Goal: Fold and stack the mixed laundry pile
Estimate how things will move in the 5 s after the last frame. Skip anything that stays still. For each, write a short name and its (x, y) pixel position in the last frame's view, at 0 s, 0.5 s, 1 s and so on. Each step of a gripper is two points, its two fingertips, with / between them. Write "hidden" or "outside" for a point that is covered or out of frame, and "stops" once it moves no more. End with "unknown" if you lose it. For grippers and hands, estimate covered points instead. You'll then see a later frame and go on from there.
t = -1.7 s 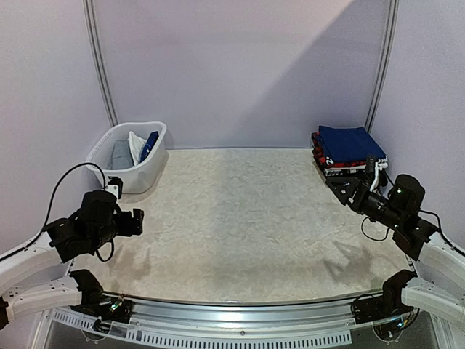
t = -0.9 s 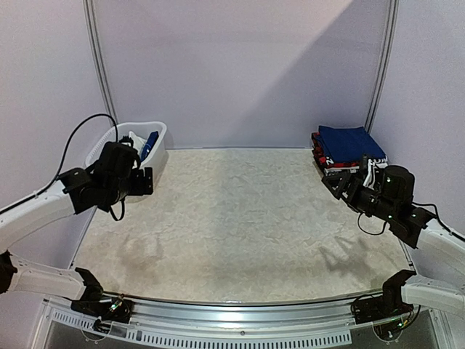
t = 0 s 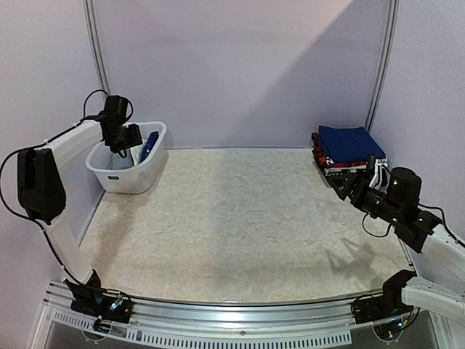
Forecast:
blue plaid shirt: (149, 148) (149, 148) (149, 148) (147, 143) (142, 132) (142, 124) (167, 166) stops
robot's left gripper: (124, 146)/(139, 141) (140, 138)/(148, 134) (149, 147)/(151, 146) (149, 140)/(149, 140) (141, 107)/(141, 107) (149, 88)/(150, 88) (152, 117)/(176, 117) (147, 130)/(166, 129) (157, 140)/(170, 139) (164, 136)/(164, 136) (159, 136)/(169, 134)

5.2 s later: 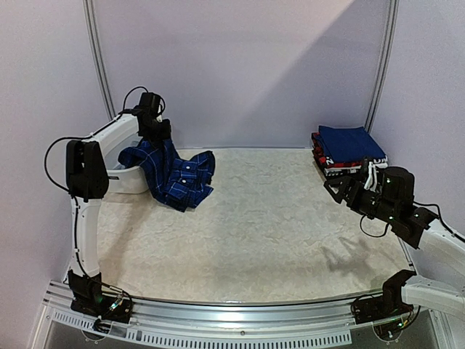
blue plaid shirt: (169, 169) (169, 169) (175, 152) (189, 174) (194, 208) (195, 216) (198, 221) (197, 220) (191, 217) (184, 215) (177, 216)
robot's left gripper: (160, 137)/(169, 135) (167, 136)/(167, 136) (176, 93)/(176, 93) (170, 113)/(170, 113) (170, 156)/(170, 156) (162, 171)/(162, 171) (161, 195)/(161, 195) (152, 189)/(152, 189) (141, 177)/(141, 177) (131, 176)/(131, 176) (122, 177)/(122, 177)
robot's right gripper: (325, 184)/(341, 194) (325, 184)/(341, 193) (327, 183)/(343, 192) (327, 184)/(342, 194) (309, 195)/(324, 202) (279, 217)/(296, 215) (275, 223)/(293, 218) (274, 226)/(293, 224) (262, 232)/(277, 231) (241, 228)/(255, 225) (233, 225)/(247, 217)

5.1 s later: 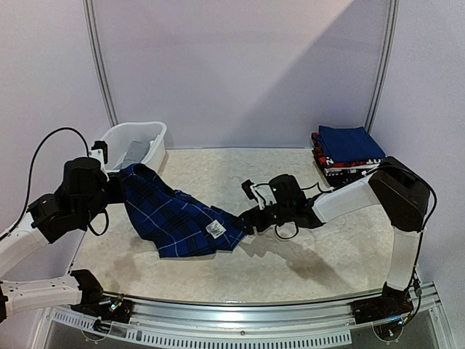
blue plaid shirt: (177, 216) (176, 216) (179, 216) (199, 203) (228, 195) (236, 228) (236, 231) stops
robot's left gripper: (121, 177)/(121, 177) (120, 177)/(120, 177) (119, 178)/(119, 178) (127, 156)/(127, 156) (134, 120)/(134, 120) (174, 178)/(174, 178) (180, 186)/(182, 186) (168, 186)/(196, 194) (183, 203)/(207, 224) (216, 240)/(232, 269) (210, 240)/(230, 256)
robot's right gripper: (232, 226)/(246, 218) (233, 229)/(237, 226) (248, 221)/(248, 221) (282, 187)/(282, 187) (328, 134)/(329, 134) (325, 192)/(325, 192) (319, 194)/(319, 194) (315, 194)/(333, 192) (311, 186)/(336, 185) (309, 198)/(333, 197) (310, 199)/(334, 199)

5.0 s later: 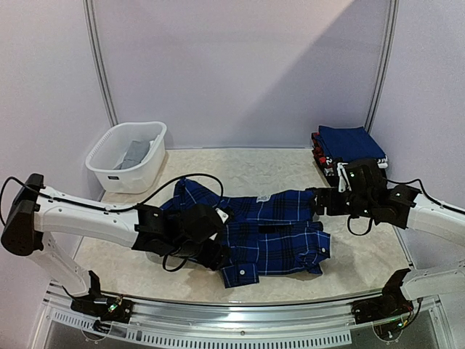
blue plaid shirt: (236, 232) (236, 232) (236, 231) (234, 226) (232, 220) (231, 220) (231, 222) stops
robot's left gripper: (209, 241)/(229, 256) (218, 255)/(232, 262) (233, 243)/(233, 243) (214, 167)/(214, 167) (201, 100)/(201, 100) (199, 76)/(199, 76) (204, 112)/(204, 112) (192, 107)/(214, 108) (181, 122)/(206, 123) (171, 161)/(194, 162) (176, 182)/(197, 186)
robot's right gripper: (310, 199)/(334, 199) (309, 201)/(333, 201) (309, 201)/(333, 201) (305, 199)/(329, 197) (299, 197)/(323, 193) (292, 189)/(316, 184) (278, 196)/(297, 191) (272, 204)/(289, 200) (274, 209)/(291, 205) (271, 212)/(291, 204) (267, 218)/(285, 205)

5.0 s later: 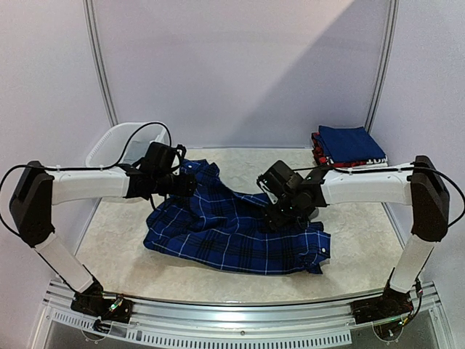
blue plaid shirt: (231, 225) (231, 225) (231, 225) (238, 219) (242, 212) (246, 206) stops
robot's left gripper: (176, 182)/(197, 185) (174, 192)/(193, 196) (177, 191)/(195, 194) (180, 197)/(197, 200) (180, 201)/(197, 205) (181, 199)/(197, 203) (173, 202)/(191, 205) (156, 211)/(176, 212) (153, 224)/(172, 225) (149, 222)/(169, 221) (151, 222)/(167, 221)
robot's right gripper: (267, 218)/(285, 206) (274, 218)/(286, 209) (282, 206)/(282, 205) (290, 172)/(290, 172) (290, 157)/(290, 157) (292, 155)/(292, 154) (292, 153)/(303, 150) (280, 156)/(295, 153) (283, 156)/(298, 153) (284, 162)/(298, 159) (284, 168)/(298, 165)

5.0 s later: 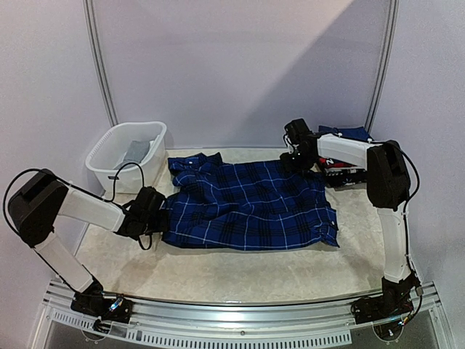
robot's left gripper: (152, 221)/(167, 220) (159, 221)/(160, 221) (154, 222)/(155, 222) stops
robot's right gripper: (284, 168)/(298, 165) (287, 166)/(301, 164) (286, 168)/(300, 167) (289, 162)/(302, 162) (286, 166)/(297, 166) (287, 167)/(296, 167) (291, 163)/(292, 163) (303, 153)/(303, 153) (303, 150)/(306, 150) (295, 136)/(308, 138) (288, 142)/(306, 143)

